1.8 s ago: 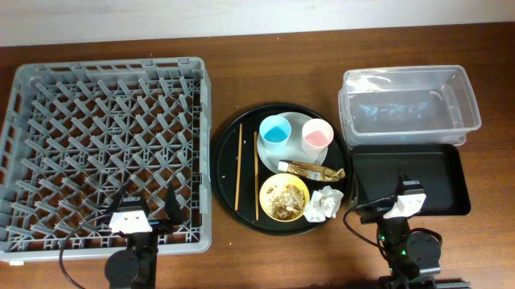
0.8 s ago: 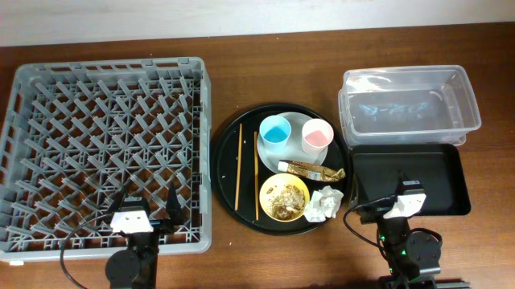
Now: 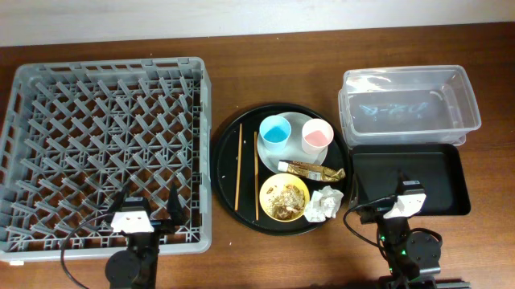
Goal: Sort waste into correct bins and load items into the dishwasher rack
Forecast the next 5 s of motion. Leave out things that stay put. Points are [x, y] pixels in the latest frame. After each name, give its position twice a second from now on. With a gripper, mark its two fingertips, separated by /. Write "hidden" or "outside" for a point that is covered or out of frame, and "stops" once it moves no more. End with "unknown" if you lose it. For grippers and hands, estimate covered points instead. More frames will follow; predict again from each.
wooden chopstick: [238, 167] [238, 167] [238, 167] [238, 167] [233, 164] [209, 151] [188, 141] [180, 147] [172, 155] [168, 161] [168, 161]
robot's left gripper: [129, 186]/[172, 183] [130, 159]/[181, 171] [213, 151]/[229, 152] [233, 164]/[248, 166] [239, 168]/[248, 169] [239, 171]/[239, 171] [176, 137]/[176, 137] [176, 150]/[176, 150] [168, 146]/[168, 146] [166, 142]/[183, 141] [247, 168]/[259, 168]

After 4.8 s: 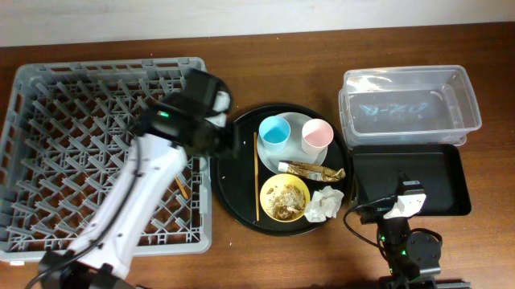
wooden chopstick: [256, 176] [256, 176] [256, 176] [242, 168] [218, 155] [196, 144] [184, 142] [172, 140] stops
robot's left gripper: [220, 145]/[237, 146] [248, 174]/[260, 173] [249, 179]/[260, 179] [250, 178]/[260, 178] [253, 176]/[253, 176] [175, 138]/[175, 138] [160, 131]/[176, 131] [182, 129]/[210, 128] [242, 149]/[276, 160] [244, 142]/[273, 151] [186, 125]/[221, 121]
robot's right gripper: [357, 175]/[396, 171] [357, 175]/[396, 171] [356, 175]/[396, 171] [357, 175]/[396, 171] [356, 175]/[396, 171] [357, 175]/[396, 171] [356, 175]/[396, 171] [356, 175]/[396, 171] [357, 175]/[396, 171] [357, 175]/[396, 171] [358, 169]/[400, 161]

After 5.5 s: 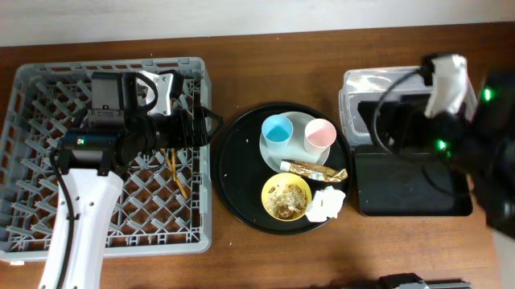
blue cup: [278, 132] [278, 132] [278, 132] [284, 118] [262, 119] [239, 126] [234, 126] [227, 123] [189, 101] [158, 88] [182, 113]
robot's left gripper: [188, 124]/[222, 121] [140, 144]/[180, 133] [140, 156]/[180, 145] [191, 144]/[217, 145] [221, 121]/[219, 147] [220, 118]/[218, 166] [233, 123]/[231, 163] [231, 120]/[231, 150] [171, 97]/[178, 111] [146, 96]/[171, 89] [168, 114]/[191, 109]
robot's right gripper: [360, 106]/[392, 100] [259, 131]/[276, 122] [259, 141]/[266, 137] [264, 118]/[264, 118] [269, 125]/[269, 125] [262, 125]/[262, 125] [256, 135]/[256, 134] [257, 137]/[255, 134] [310, 102]/[324, 90] [318, 105]/[346, 94] [318, 105]/[346, 94]

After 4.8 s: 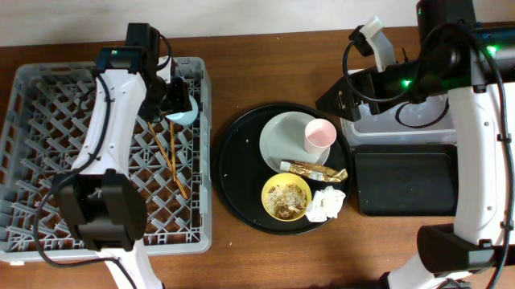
blue cup: [182, 109] [183, 120] [183, 120] [183, 120] [183, 120] [183, 120] hidden hidden hidden hidden [183, 120]
pink cup: [319, 136] [319, 136] [319, 136] hidden hidden [325, 126] [303, 117] [272, 130] [263, 131] [259, 132] [253, 125]
robot's left gripper: [168, 113]/[190, 108] [159, 114]/[197, 106] [134, 125]/[182, 117] [156, 146]/[198, 139] [157, 145]/[198, 138] [191, 127]/[224, 126] [239, 99]/[235, 131] [254, 106]/[246, 143] [257, 121]/[253, 169] [255, 127]/[253, 160] [248, 123]/[255, 147]
robot's right gripper: [318, 105]/[346, 94] [319, 105]/[346, 94] [313, 118]/[326, 113] [305, 139]/[309, 138] [308, 145]/[314, 143] [312, 112]/[312, 112] [315, 130]/[315, 130] [294, 139]/[294, 139] [286, 139]/[285, 138] [278, 151]/[278, 151] [305, 140]/[296, 104]

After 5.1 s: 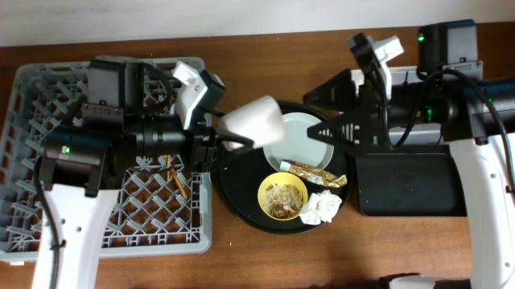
pink cup: [252, 124] hidden [184, 158] stops
robot's left gripper: [234, 123]/[249, 141] [159, 155]/[185, 153] [162, 154]/[193, 153] [125, 112]/[170, 99] [94, 113]/[143, 97] stops
robot's right gripper: [309, 132]/[306, 101] [316, 138]/[342, 119] [317, 139]/[343, 121] [324, 144]/[342, 135] [319, 195]/[361, 198] [306, 197]/[340, 204] [311, 203]/[334, 209] [306, 199]/[336, 206] [320, 194]/[346, 201] [330, 199]/[331, 199] [393, 97]/[395, 98]

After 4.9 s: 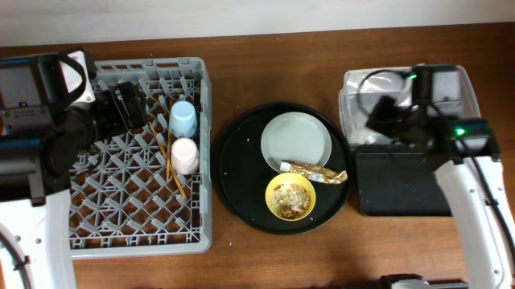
gold wrapper: [314, 172] [314, 172] [314, 172] [314, 172] [313, 173] [312, 173] hidden hidden hidden [413, 108] [413, 108]
yellow bowl with food scraps: [291, 197] [291, 197] [281, 199] [271, 200] [269, 201] [270, 201] [276, 205] stops
robot's right gripper: [379, 112]/[379, 112] [371, 111]/[391, 118] [323, 188]/[323, 188] [296, 203]/[302, 202] [321, 181]/[342, 162] [320, 187]/[331, 174] [320, 142]/[320, 142] [384, 98]/[418, 110] [330, 148]/[349, 151] [246, 215]/[265, 206] [258, 215]/[264, 212]

